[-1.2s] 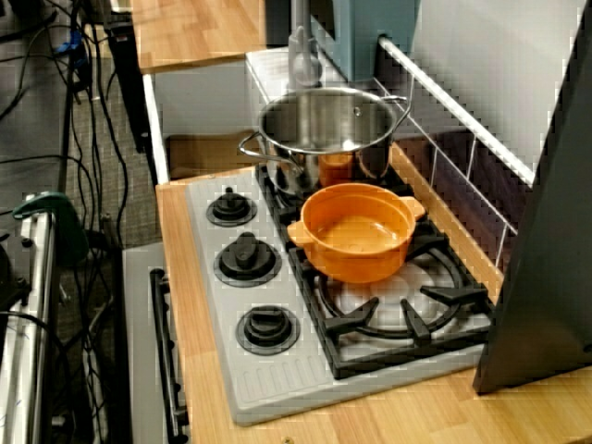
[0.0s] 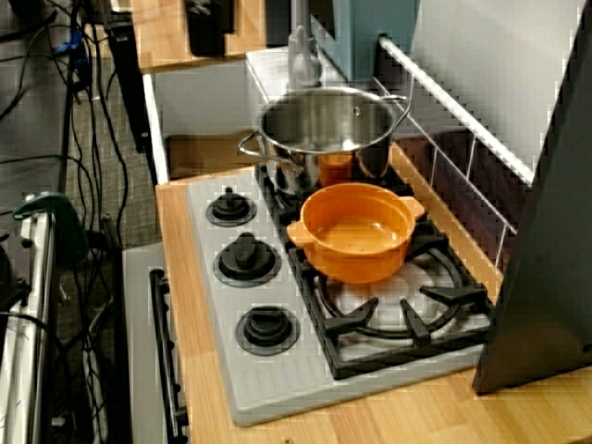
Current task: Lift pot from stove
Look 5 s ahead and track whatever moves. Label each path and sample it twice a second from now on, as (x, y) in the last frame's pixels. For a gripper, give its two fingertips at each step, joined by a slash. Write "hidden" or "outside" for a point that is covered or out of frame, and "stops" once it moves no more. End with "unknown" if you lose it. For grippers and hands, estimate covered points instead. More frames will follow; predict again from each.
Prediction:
orange plastic pot: (356, 232) (356, 232) (356, 232) (356, 232) (356, 232) (356, 232) (356, 232) (351, 227) (333, 208) (328, 202) (323, 171)
stainless steel pot: (326, 140) (326, 140) (326, 140) (326, 140) (326, 140) (326, 140) (326, 140) (325, 139) (322, 135) (319, 130) (318, 130)
black robot gripper: (205, 55)/(222, 33) (239, 95)/(282, 84) (235, 130)/(295, 121) (227, 151)/(298, 148) (236, 174)/(302, 170) (254, 194)/(317, 190) (268, 211)/(328, 205) (269, 234)/(326, 222) (265, 252)/(308, 229) (273, 224)/(297, 205) (264, 192)/(284, 175)

